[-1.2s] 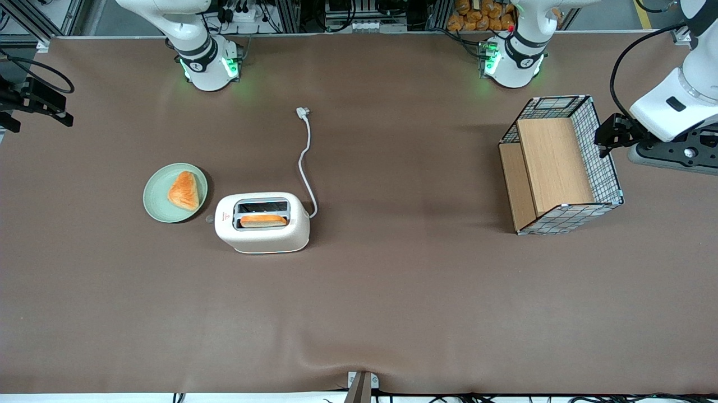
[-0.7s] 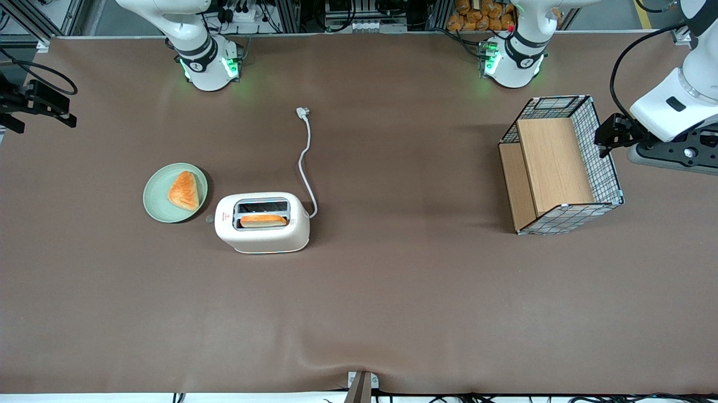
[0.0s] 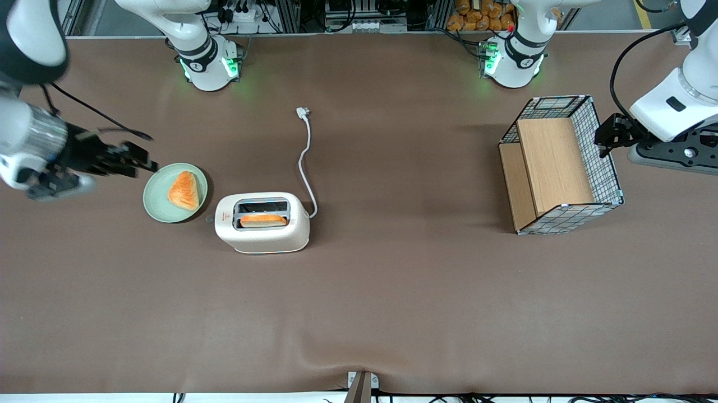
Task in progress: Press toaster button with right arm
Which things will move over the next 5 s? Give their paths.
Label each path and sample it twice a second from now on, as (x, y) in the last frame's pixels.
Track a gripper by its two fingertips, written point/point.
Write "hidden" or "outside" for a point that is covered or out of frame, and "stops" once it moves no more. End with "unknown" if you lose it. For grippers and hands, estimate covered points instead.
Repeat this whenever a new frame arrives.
gripper: (134, 173)/(155, 167) (192, 195)/(192, 195) (211, 204)/(211, 204) (209, 209)/(209, 209) (209, 213)/(209, 213) (212, 218)/(212, 218) (213, 220)/(213, 220) (215, 221)/(215, 221) stops

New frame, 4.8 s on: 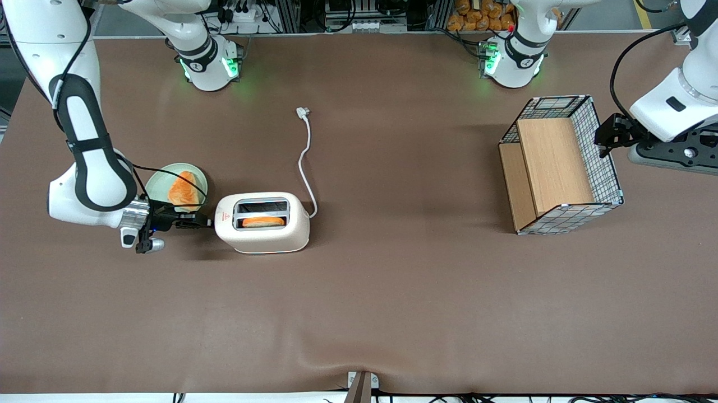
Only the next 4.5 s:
gripper: (219, 225)/(219, 225) (218, 226)/(218, 226) (214, 227)/(214, 227) (214, 227)/(214, 227) (218, 226)/(218, 226) (216, 225)/(216, 225) (186, 211)/(188, 211) (134, 171)/(141, 170) (82, 140)/(108, 136) (40, 118)/(85, 115)

